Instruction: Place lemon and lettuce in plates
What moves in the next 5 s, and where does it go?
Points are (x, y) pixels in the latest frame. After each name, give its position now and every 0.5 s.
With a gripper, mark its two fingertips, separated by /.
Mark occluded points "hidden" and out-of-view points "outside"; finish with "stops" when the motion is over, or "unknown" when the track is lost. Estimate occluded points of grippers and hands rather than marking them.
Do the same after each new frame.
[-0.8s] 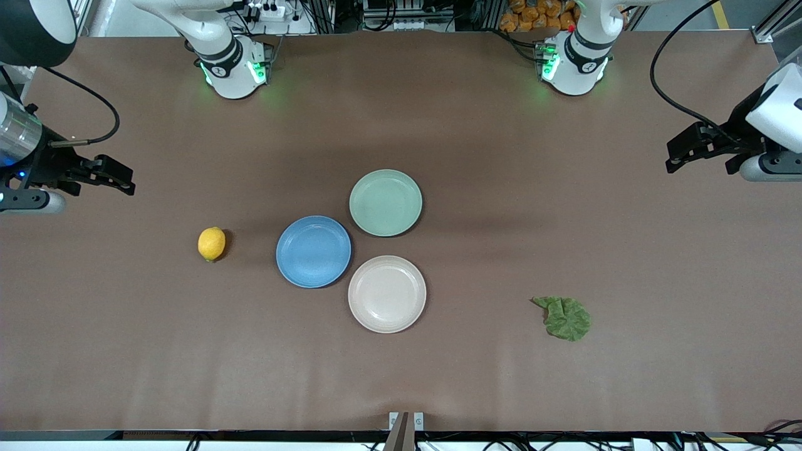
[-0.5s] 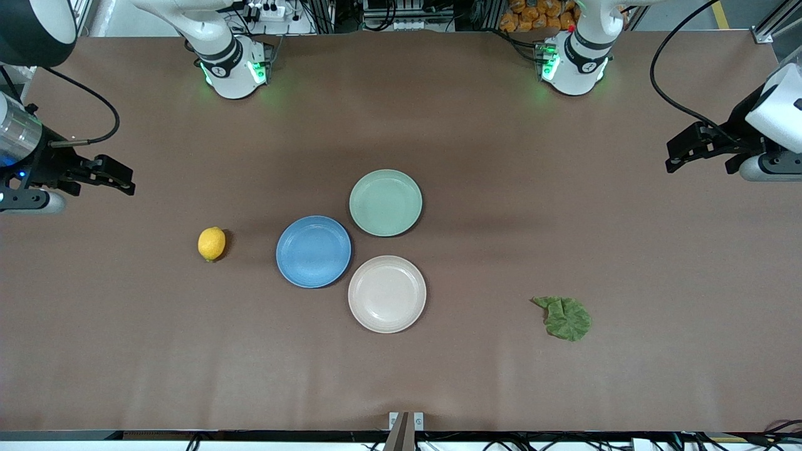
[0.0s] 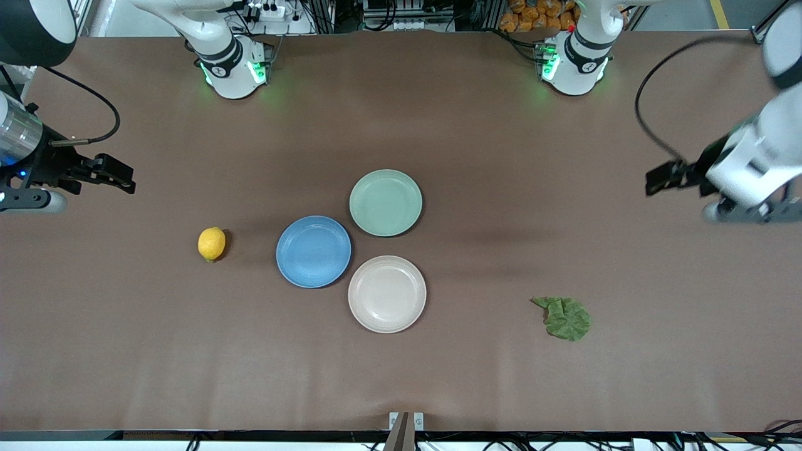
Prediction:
yellow lemon: (212, 243) (212, 243) (212, 243) (212, 243) (212, 243) (212, 243) (213, 243) (249, 250) (299, 250) (313, 248) (316, 247)
green lettuce leaf: (564, 317) (564, 317) (564, 317) (564, 317) (545, 314) (507, 307) (462, 297) (416, 288) (402, 289) stops
robot's left gripper: (647, 195)/(696, 195) (604, 270)/(644, 271) (565, 302)/(599, 302) (547, 308)/(580, 309) (553, 312)/(568, 313) (539, 309)/(540, 309) (456, 278)/(457, 278) (407, 272)/(408, 272) (400, 274)/(413, 273) (424, 259)/(463, 255) (530, 227)/(578, 221)
robot's right gripper: (82, 189)/(131, 188) (83, 188)/(132, 187) (132, 221)/(173, 220) (168, 234)/(202, 235) (185, 239)/(217, 240) (194, 242)/(224, 243) (203, 244)/(224, 245) (235, 249)/(256, 253) (298, 246)/(318, 253) (298, 245)/(324, 254) (281, 252)/(313, 264)

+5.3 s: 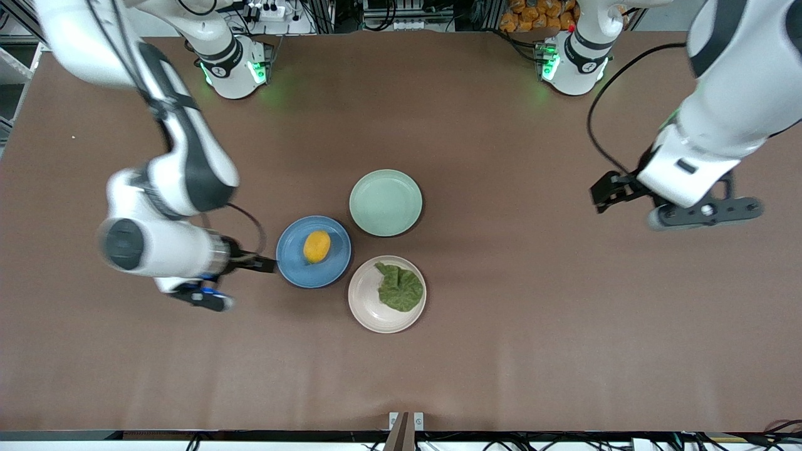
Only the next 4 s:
robot's left gripper: (598, 209)/(650, 204) (645, 195)/(697, 186) (666, 181)/(720, 174) (674, 179)/(728, 170) stops
robot's right gripper: (239, 254)/(273, 263) (132, 227)/(174, 231) (81, 185)/(128, 189) (67, 180)/(115, 181) stops

